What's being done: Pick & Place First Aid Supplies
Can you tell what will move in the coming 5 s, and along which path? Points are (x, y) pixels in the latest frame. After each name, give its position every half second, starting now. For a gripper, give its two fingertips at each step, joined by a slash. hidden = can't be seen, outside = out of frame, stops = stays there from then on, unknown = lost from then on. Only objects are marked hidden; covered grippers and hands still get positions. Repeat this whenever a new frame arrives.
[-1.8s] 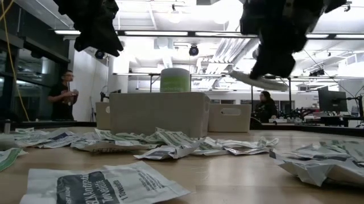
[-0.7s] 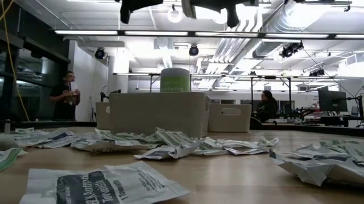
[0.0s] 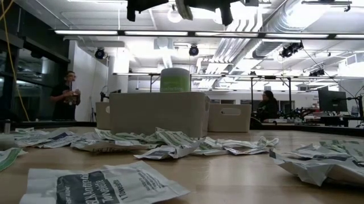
white and green packet: (183, 6) (173, 5) (173, 7) (173, 8) (149, 46) (136, 74) (129, 91) hidden hidden hidden hidden
robot's left gripper: outside (168, 1)/outside (169, 0)/outside (169, 0)/(169, 0) (149, 42)/(149, 42) (133, 75)/(133, 75) (128, 88)/(128, 88) (123, 98)/(128, 96) (126, 84)/(132, 82) (135, 66)/(140, 63) (136, 56)/(140, 51)
robot's right gripper: (185, 1)/(185, 1) outside (175, 2)/(175, 2) (175, 2)/(177, 6) (186, 14)/(192, 24) (189, 22)/(195, 30) (190, 24)/(197, 31) (190, 26)/(197, 34) (213, 34)/(219, 42) (246, 52)/(252, 61) (269, 60)/(277, 69)

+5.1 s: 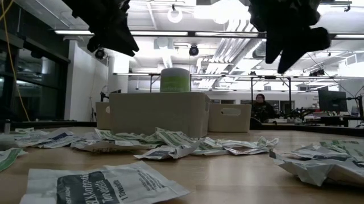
white and green packet: (267, 142) (267, 142) (267, 142) (267, 142) (267, 142) (265, 142) (258, 119) (250, 90) (243, 61) hidden hidden
robot's left gripper: (134, 55)/(138, 51) (127, 49)/(129, 44) (122, 48)/(122, 42) (119, 49)/(119, 43) (119, 49)/(119, 43) (119, 49)/(119, 43) (119, 49)/(119, 43) (119, 50)/(119, 43) (125, 44)/(125, 36) (147, 16)/(148, 7) outside
robot's right gripper: (271, 63)/(281, 72) (279, 95)/(298, 102) (278, 121)/(301, 129) (272, 134)/(294, 146) (260, 136)/(280, 149) (249, 141)/(266, 153) (258, 149)/(260, 150) (258, 141)/(258, 141) (249, 71)/(249, 71) (241, 9)/(241, 9) outside

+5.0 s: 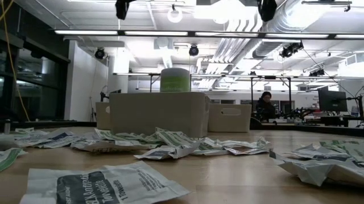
white and green packet: hidden hidden hidden hidden hidden (179, 14) (149, 62) (132, 84) hidden hidden hidden
robot's left gripper: outside outside outside outside outside (168, 9)/(168, 9) (143, 62)/(143, 62) (125, 85)/(125, 85) (125, 102)/(127, 101) (120, 103)/(125, 102) (126, 98)/(132, 97)
robot's right gripper: outside outside outside outside outside outside/(219, 8) (223, 11)/(228, 21) (227, 19)/(235, 27) (232, 30)/(241, 38) (245, 51)/(255, 60) (270, 71)/(282, 82)

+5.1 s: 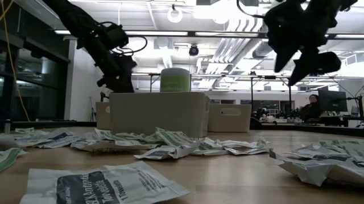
white and green packet: (342, 147) (342, 147) (342, 147) (342, 147) (342, 147) (342, 147) (347, 145) (353, 143) (312, 102) (258, 51) (236, 19)
robot's left gripper: (129, 96)/(135, 94) (139, 77)/(142, 71) (146, 73)/(148, 66) (146, 73)/(148, 66) (146, 73)/(148, 66) (145, 74)/(147, 67) (145, 74)/(147, 67) (145, 74)/(147, 67) (145, 75)/(147, 67) (148, 71)/(150, 62) (167, 38)/(167, 26)
robot's right gripper: (277, 72)/(289, 84) (318, 80)/(318, 99) (349, 104)/(353, 124) (355, 127)/outside (345, 134)/(363, 151) (354, 141)/(363, 149) (361, 145)/outside outside (335, 91)/(335, 91) (262, 53)/(262, 53) (239, 13)/(239, 13)

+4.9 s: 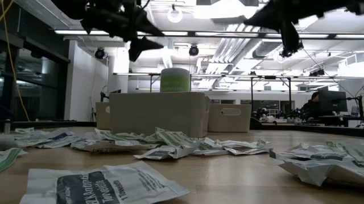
white and green packet: (236, 19) hidden hidden (184, 2) (181, 10) (159, 41) (134, 79) hidden hidden hidden hidden
robot's left gripper: (164, 45)/(165, 34) (174, 7)/outside (175, 8)/outside (174, 5)/(174, 3) (174, 8)/(174, 8) (157, 45)/(157, 45) (128, 81)/(128, 81) (126, 100)/(126, 100) (121, 104)/(126, 100) (121, 96)/(127, 92) (131, 75)/(134, 69)
robot's right gripper: (243, 22)/(243, 22) outside outside outside (188, 3)/(190, 4) (202, 9)/(211, 17) (209, 15)/(219, 21) (211, 21)/(221, 28) (216, 33)/(226, 40) (239, 59)/(251, 67) (289, 85)/(296, 97)

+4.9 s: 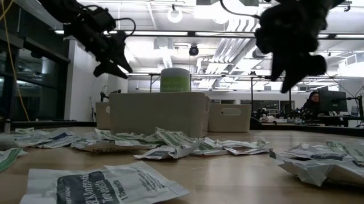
white and green packet: (349, 151) (349, 151) (349, 151) (353, 151) (357, 151) (319, 119) (270, 80) (221, 40) (205, 19) (200, 9) (194, 11)
robot's left gripper: (128, 78)/(133, 72) (138, 70)/(141, 63) (139, 69)/(142, 62) (139, 70)/(141, 63) (138, 70)/(141, 64) (138, 70)/(141, 63) (137, 71)/(140, 64) (150, 48)/(150, 39) (165, 23)/(163, 13) (178, 15)/(178, 4) (183, 15)/(183, 4)
robot's right gripper: (274, 81)/(283, 92) (328, 95)/(326, 111) (354, 132)/(341, 139) (357, 146)/(349, 149) outside (361, 141)/(361, 141) (297, 84)/(297, 84) (231, 38)/(231, 38) (218, 22)/(218, 22) (212, 6)/(212, 6) (209, 12)/(209, 12)

